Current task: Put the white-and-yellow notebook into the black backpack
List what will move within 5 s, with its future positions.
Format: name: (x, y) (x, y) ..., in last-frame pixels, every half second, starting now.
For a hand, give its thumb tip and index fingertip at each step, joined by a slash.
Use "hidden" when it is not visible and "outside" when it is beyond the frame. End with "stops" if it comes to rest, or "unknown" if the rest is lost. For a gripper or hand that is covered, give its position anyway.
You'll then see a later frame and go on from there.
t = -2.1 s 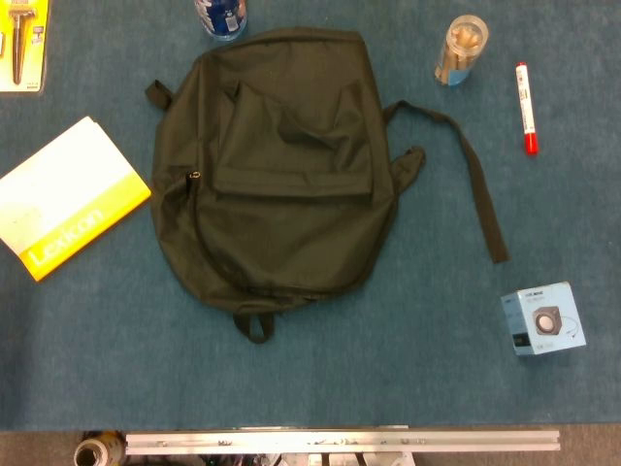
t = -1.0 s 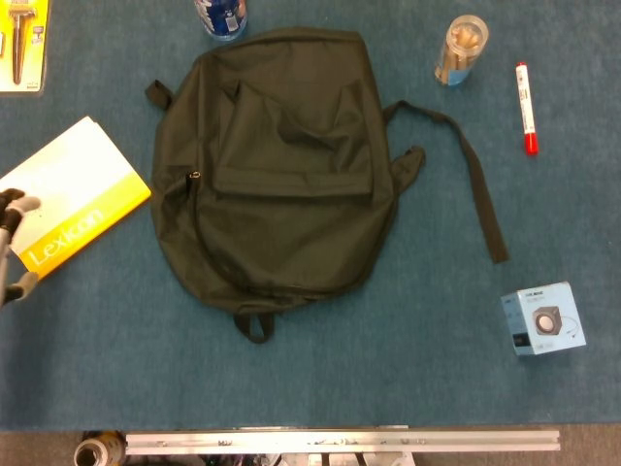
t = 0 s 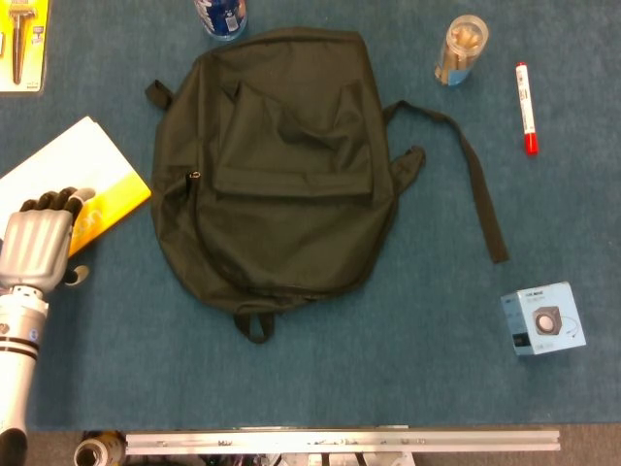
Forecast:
white-and-yellow notebook: (64, 197) (64, 197) (63, 196) (61, 192) (58, 188) (50, 178) (36, 163) (26, 153) (25, 149) (41, 158) (74, 176)
left robot hand: (84, 269)/(92, 192) (90, 264)/(96, 188) (91, 251)/(96, 183) (89, 240)/(95, 184) (85, 237)/(90, 185) (76, 222)/(80, 181) (55, 201)/(59, 180) (37, 189)/(39, 176) (30, 185)/(33, 175) (33, 196)/(36, 187) (50, 222)/(53, 212)

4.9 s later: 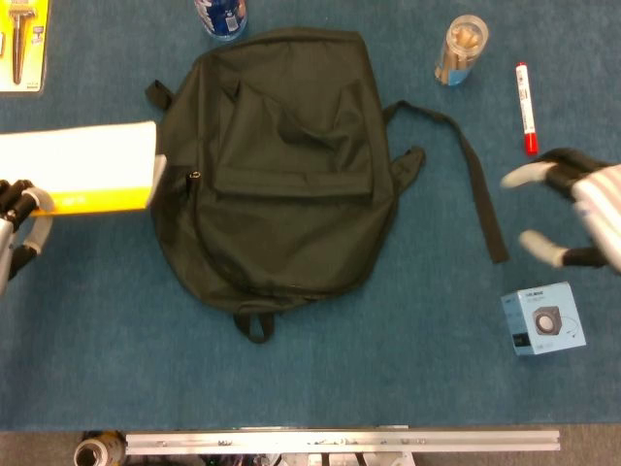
white-and-yellow notebook: (68, 171) (90, 194) (85, 200) (79, 201) (69, 200) (63, 198) (93, 203) (133, 222) (170, 239) (223, 243) (250, 229)
left robot hand: (47, 217)/(49, 207) (60, 238)/(65, 230) (58, 245)/(63, 236) (54, 245)/(59, 236) (45, 245)/(50, 237) (38, 242)/(43, 233) (57, 246)/(63, 237) (89, 260)/(95, 253) (124, 272)/(130, 264) (175, 272)/(183, 262) (205, 254)/(212, 245)
right robot hand: (523, 237)/(505, 183) (410, 286)/(379, 224) (338, 303)/(306, 249) (316, 299)/(286, 251) (306, 277)/(282, 239) (301, 216)/(287, 204) (296, 146)/(284, 131) (273, 126)/(263, 109) (261, 117)/(252, 99) (245, 119)/(234, 101) (241, 120)/(229, 102)

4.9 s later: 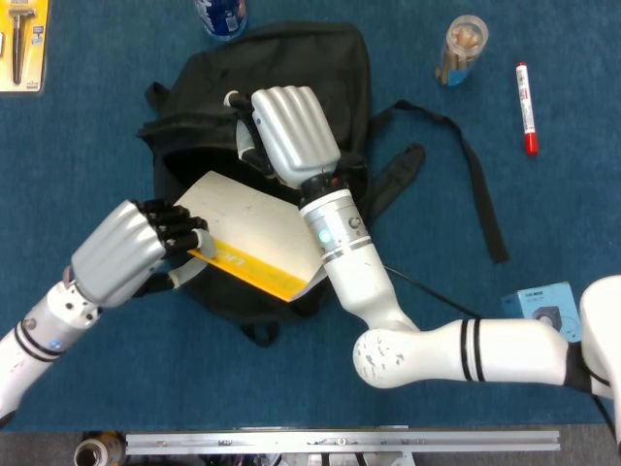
white-and-yellow notebook: (248, 236) (254, 204) (238, 177) (251, 173) (258, 163) (263, 159) (262, 158) (256, 171) (250, 179) stops
left robot hand: (203, 260)/(211, 251) (212, 229)/(217, 219) (199, 211)/(205, 200) (215, 208)/(222, 197) (229, 199)/(235, 188) (234, 195)/(243, 184) (232, 184)/(244, 173) (209, 189)/(220, 164) (189, 207)/(202, 175) (156, 222)/(170, 185) (107, 228)/(116, 184)
right robot hand: (241, 121)/(228, 103) (244, 116)/(232, 97) (242, 108)/(231, 89) (240, 106)/(229, 85) (243, 102)/(232, 82) (242, 102)/(231, 82) (240, 105)/(230, 85) (244, 100)/(235, 80) (248, 101)/(239, 81) (252, 116)/(241, 97) (266, 176)/(243, 102)

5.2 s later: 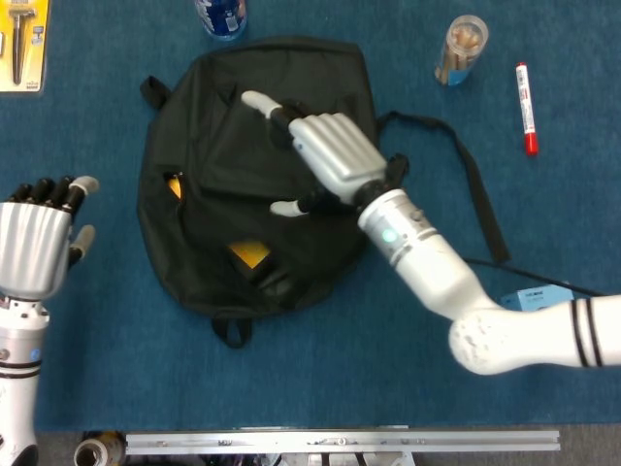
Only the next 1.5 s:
left robot hand: (90, 229)/(96, 184) (63, 224)/(65, 178) (35, 236)/(35, 188) (2, 261)/(0, 212)
right robot hand: (274, 208)/(244, 96) (373, 159)/(354, 101) (524, 140)/(518, 134) outside

